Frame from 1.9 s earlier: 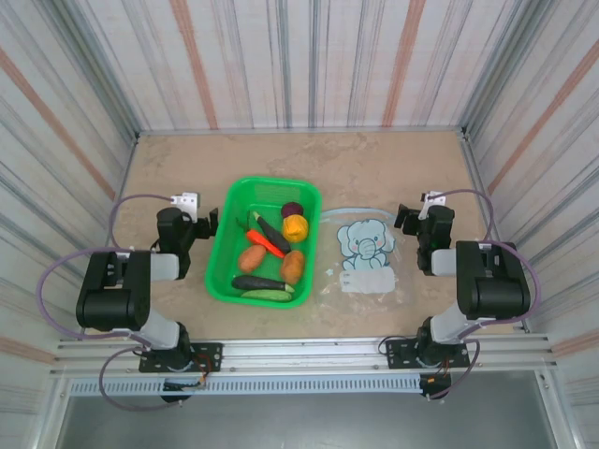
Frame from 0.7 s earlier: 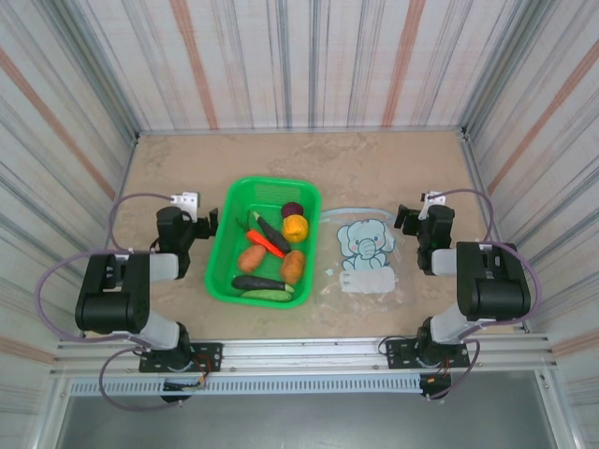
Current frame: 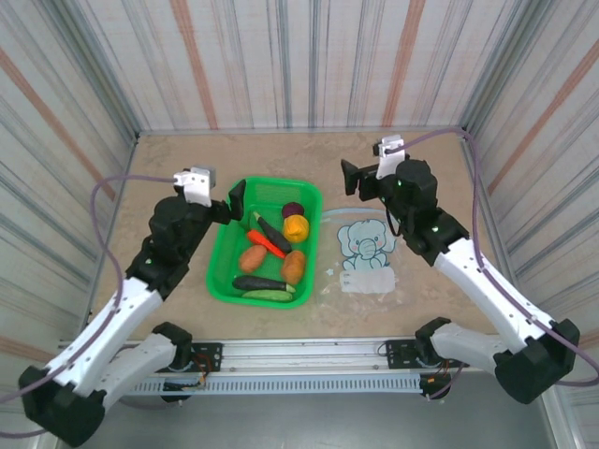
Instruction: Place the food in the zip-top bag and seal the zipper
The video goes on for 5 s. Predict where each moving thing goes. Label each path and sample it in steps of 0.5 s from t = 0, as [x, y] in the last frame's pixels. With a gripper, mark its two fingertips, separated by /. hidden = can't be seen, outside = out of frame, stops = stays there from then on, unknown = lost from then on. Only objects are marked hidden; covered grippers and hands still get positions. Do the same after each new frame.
green plastic basket: [264, 241] [264, 241] [264, 241] [266, 239] [279, 220] [293, 186] [295, 185] [296, 183] [296, 178] [293, 171] [292, 169]
clear zip-top bag with elephant print: [363, 259] [363, 259] [363, 259] [364, 259] [367, 258] [367, 256] [362, 258] [357, 260] [340, 264] [313, 268] [300, 269]
reddish-brown potato: [252, 258] [252, 258] [252, 258] [254, 256] [263, 235] [273, 192] [274, 190] [276, 188] [275, 183] [273, 173] [274, 168]
dark purple eggplant: [261, 283] [261, 283] [261, 283] [263, 281] [271, 259] [275, 218] [275, 217] [274, 217] [270, 210] [264, 199] [262, 194]
green cucumber: [267, 295] [267, 295] [267, 295] [269, 292] [276, 269] [276, 228] [276, 227] [275, 227] [269, 220] [260, 208] [257, 202]
brown potato: [293, 267] [293, 267] [293, 267] [295, 264] [303, 247] [306, 215] [307, 214] [307, 213] [304, 208] [298, 200] [295, 196]
slender dark eggplant: [273, 234] [273, 234] [273, 234] [275, 232] [286, 215] [302, 184] [303, 184] [304, 184] [304, 180] [302, 174] [302, 172]
orange carrot: [262, 240] [262, 240] [262, 240] [264, 239] [275, 221] [290, 186] [292, 186] [293, 186] [293, 182] [291, 174] [292, 171]
yellow bell pepper: [295, 228] [295, 228] [295, 228] [296, 226] [305, 211] [320, 184] [321, 185] [323, 185] [322, 184] [319, 180] [318, 178]
purple onion: [292, 210] [292, 210] [292, 210] [294, 208] [307, 195] [331, 172] stops
robot's left gripper: [204, 175]/[241, 181] [193, 235]/[224, 227] [200, 276]/[230, 265] [201, 264]/[233, 253] [198, 253]/[230, 242] [202, 247]/[234, 237] [301, 256]/[319, 266] [351, 290]/[351, 290] [286, 276]/[286, 276] [254, 253]/[254, 253] [245, 225]/[252, 228]
robot's right gripper: [346, 162]/[382, 153] [340, 199]/[368, 204] [321, 227]/[344, 231] [308, 201]/[326, 203] [324, 185]/[330, 188] [349, 163]/[360, 174] [386, 164]/[405, 179] [403, 185]/[421, 198] [381, 196]/[399, 208] [336, 230]/[349, 238] [328, 233]/[328, 233]

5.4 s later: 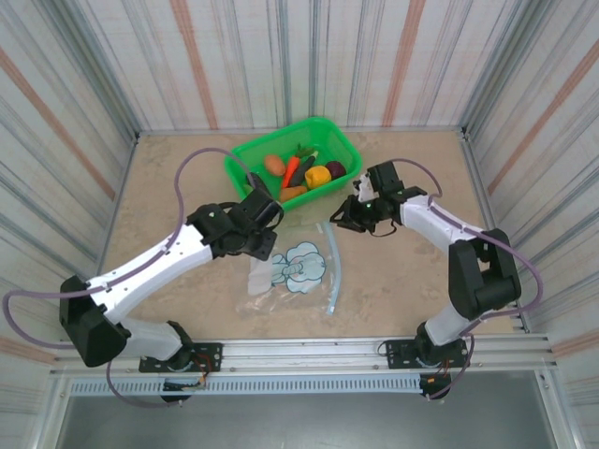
clear zip-top bag with elephant print: [290, 269] [288, 268] [285, 265] [283, 261] [282, 260] [274, 257] [261, 253] [248, 249] [235, 245] [216, 234] [216, 231]
robot's left gripper: [254, 238]/[268, 244] [250, 242]/[264, 247] [263, 241]/[285, 248] [288, 250]/[316, 256] [300, 239]/[317, 243] [309, 235]/[309, 235] [289, 236]/[289, 236] [270, 226]/[271, 226] [244, 224]/[244, 224] [214, 207]/[215, 207] [215, 203]/[216, 203]
robot's right gripper: [331, 220]/[338, 224] [328, 233]/[333, 237] [323, 228]/[323, 228] [317, 220]/[317, 220] [319, 214]/[319, 214] [316, 214]/[316, 214] [308, 197]/[324, 213] [292, 230]/[305, 237] [274, 224]/[293, 229] [304, 175]/[314, 177] [330, 176]/[330, 176]

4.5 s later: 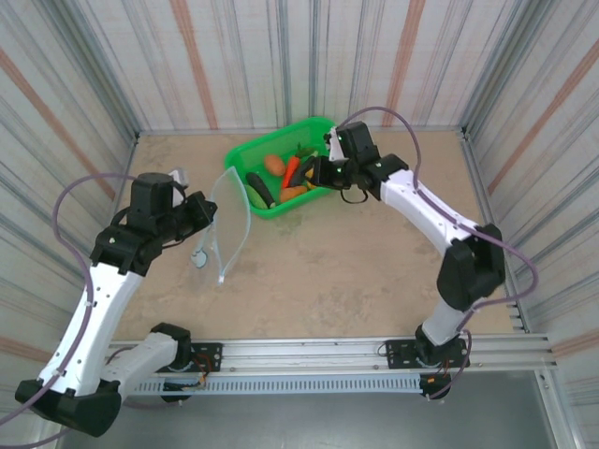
green plastic basket: [292, 167] [292, 167] [301, 173] [323, 186] [366, 207] [384, 212] stops
clear zip-top bag with elephant print: [216, 234] [216, 231] [216, 231] [217, 231] [227, 233] [246, 236] [253, 229] stops
reddish-brown potato: [274, 165] [274, 165] [287, 167] [312, 177] [352, 196] [368, 202] [368, 202] hidden hidden hidden hidden
dark purple eggplant: [261, 190] [261, 190] [268, 190] [288, 195] [325, 210] [341, 219] stops
green cucumber: [256, 197] [256, 197] [261, 196] [278, 201] [314, 215] [330, 224] stops
brown potato: [293, 194] [293, 194] [297, 199] [312, 211] [346, 232] [366, 239] stops
slender dark eggplant: [302, 170] [302, 170] [314, 177] [336, 192] [374, 217] [391, 223] hidden hidden [391, 223] stops
orange carrot: [292, 168] [292, 168] [304, 173] [327, 186] [366, 208] [381, 214] stops
yellow bell pepper: [317, 177] [317, 177] [326, 186] [346, 204] [383, 232] [402, 238] stops
purple onion: hidden hidden hidden [366, 204] [404, 235] [424, 240] hidden hidden hidden hidden [424, 240]
robot's left gripper: [214, 207]/[215, 207] [215, 203]/[216, 203] [219, 202]/[219, 202] [219, 205]/[219, 205] [234, 206]/[234, 206] [260, 212]/[261, 212] [265, 202]/[265, 202] [254, 207]/[257, 206] [255, 216]/[264, 215] [267, 219]/[267, 219] [241, 211]/[241, 211]
robot's right gripper: [303, 175]/[314, 178] [329, 176]/[329, 176] [352, 175]/[352, 175] [372, 208]/[372, 208] [427, 241]/[427, 241] [384, 204]/[395, 209] [286, 217]/[301, 223] [280, 204]/[280, 204] [283, 211]/[283, 211] [284, 211]/[284, 211] [294, 208]/[308, 208]

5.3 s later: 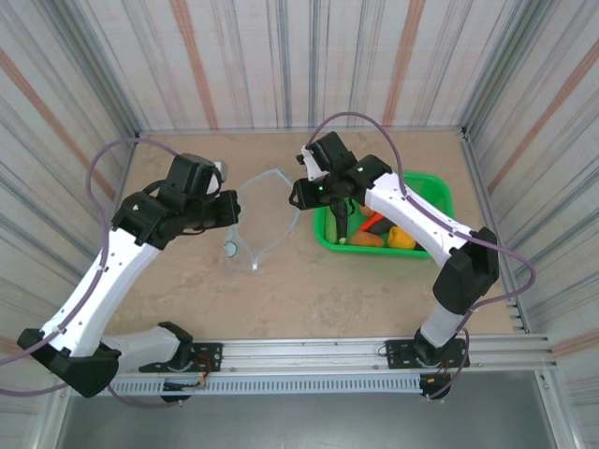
clear zip-top bag with elephant print: [256, 227] [253, 221] [253, 219] [235, 227] [240, 236] [253, 236] [255, 233] [254, 231] [254, 232] [257, 230] [261, 231]
reddish-brown potato: [368, 202] [368, 202] hidden hidden [368, 202] [368, 202] [367, 202] [356, 197] [329, 186] [283, 213] [246, 239]
robot's left gripper: [238, 210]/[238, 210] [246, 203]/[246, 203] [235, 197]/[236, 197] [222, 200]/[223, 200] [244, 217]/[244, 216] [263, 212]/[263, 212] [262, 207]/[262, 207] [262, 209]/[262, 209] [262, 209]/[262, 209] [263, 206]/[263, 206] [257, 202]/[257, 202]
robot's right gripper: [292, 201]/[304, 199] [286, 197]/[286, 197] [261, 221]/[261, 221] [286, 217]/[286, 217] [281, 215]/[294, 213] [344, 182]/[373, 186] [355, 197]/[381, 201] [358, 200]/[372, 203] [333, 175]/[346, 178] [273, 211]/[285, 211] [260, 223]/[282, 222]

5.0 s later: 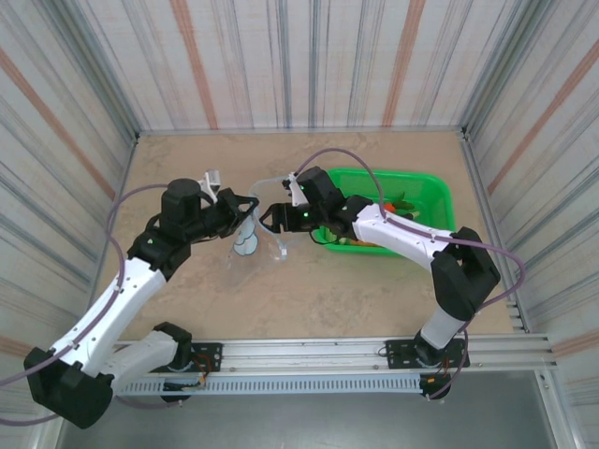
clear zip-top bag with elephant print: [261, 231] [257, 230] [244, 232] [247, 232] [249, 231] [252, 231] [253, 229] [258, 226] [263, 222] [266, 216] [268, 215]
reddish-brown potato: [246, 239] [237, 245] [212, 241] [216, 242] [220, 243] [224, 243] [224, 243] [230, 243] [239, 242] [247, 240] [248, 240]
dark purple eggplant: [341, 219] [341, 219] [341, 219] [342, 218] [343, 216] [344, 215] [350, 191] [323, 178] [287, 194] [273, 219] [262, 229]
robot's left gripper: [257, 202]/[257, 202] [253, 207]/[253, 207] [250, 213]/[250, 213] [250, 207]/[250, 207] [253, 208]/[254, 208] [255, 209]/[255, 208] [257, 208]/[257, 208] [262, 202]/[262, 202] [263, 195]/[263, 195] [261, 190]/[261, 190] [258, 196]/[258, 196]
robot's right gripper: [260, 223]/[282, 222] [259, 217]/[280, 217] [282, 208]/[282, 208] [337, 191]/[348, 194] [335, 206]/[347, 209] [340, 207]/[348, 209] [350, 181]/[357, 184] [312, 163]/[319, 164] [279, 178]/[285, 178] [274, 197]/[289, 198] [293, 181]/[307, 183]

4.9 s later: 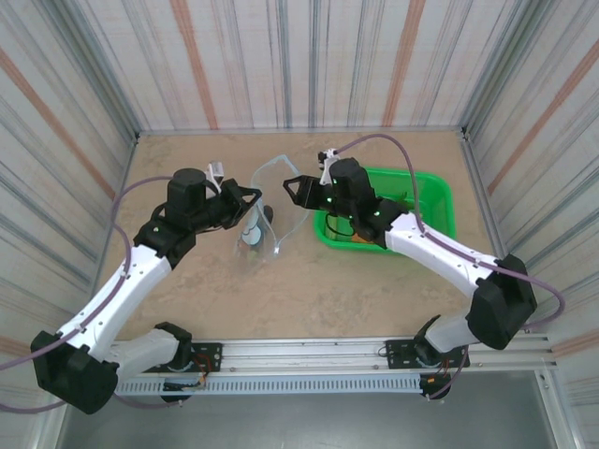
green cucumber: [330, 221] [330, 221] [333, 221] [336, 221] [340, 213] [341, 181] [304, 178] [271, 212] [269, 234] [267, 245] [267, 247]
robot's right gripper: [286, 184]/[301, 186] [344, 185]/[357, 190] [330, 206]/[343, 210] [327, 218]/[339, 221] [338, 210]/[347, 212] [344, 170]/[352, 173] [298, 165]/[305, 165] [266, 211]/[274, 211] [263, 215]/[282, 216] [280, 197]/[297, 198] [364, 208]/[382, 213]

